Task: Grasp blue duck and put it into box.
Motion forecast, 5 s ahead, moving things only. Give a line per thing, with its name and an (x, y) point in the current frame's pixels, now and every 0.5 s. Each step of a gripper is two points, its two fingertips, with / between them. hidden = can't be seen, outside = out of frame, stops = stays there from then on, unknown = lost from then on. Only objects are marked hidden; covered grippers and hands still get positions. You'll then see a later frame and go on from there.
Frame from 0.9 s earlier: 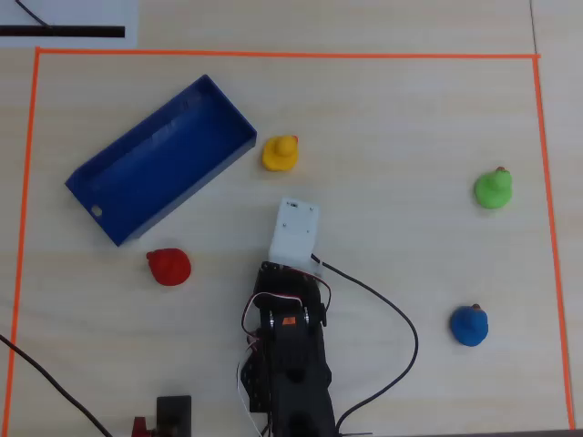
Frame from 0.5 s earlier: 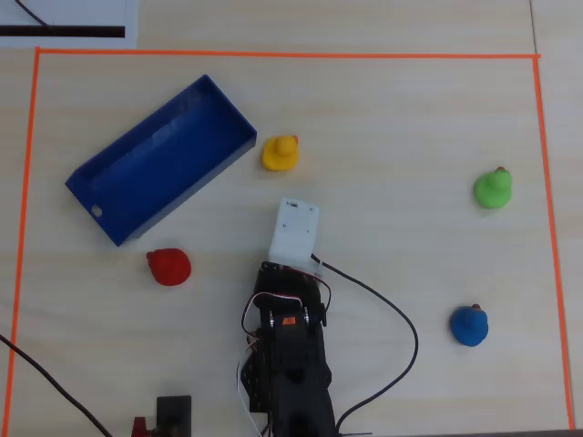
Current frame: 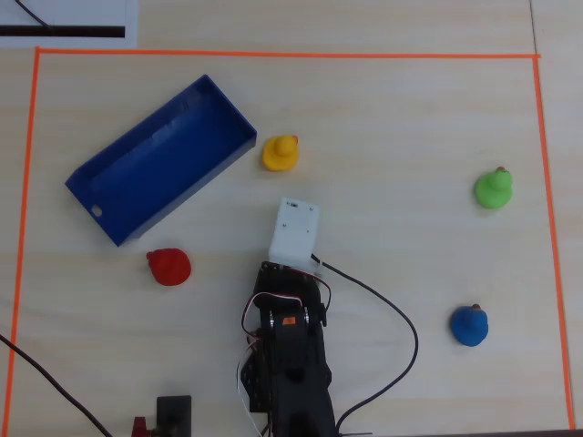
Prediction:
gripper: (281, 269)/(281, 269) (281, 269)/(281, 269) (281, 269)/(281, 269) (286, 268)/(286, 268) (397, 189)/(366, 161) (547, 263)/(520, 223) (522, 332)/(502, 291) (495, 343)/(477, 304) (486, 342)/(469, 303) (479, 327)/(474, 314) (472, 231)/(470, 223)

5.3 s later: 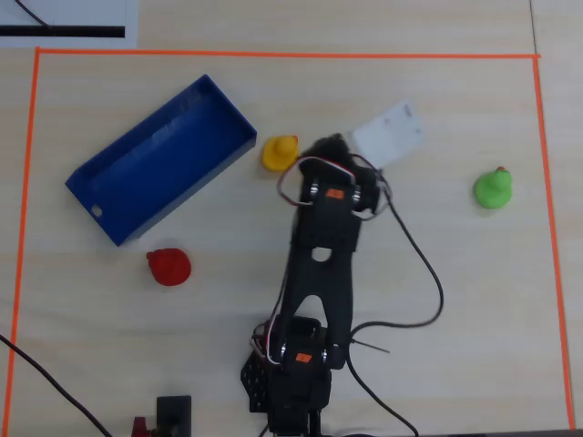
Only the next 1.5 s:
gripper: (315, 158)/(310, 150) (168, 154)/(161, 150) (182, 166)/(144, 146) (264, 217)/(264, 217)

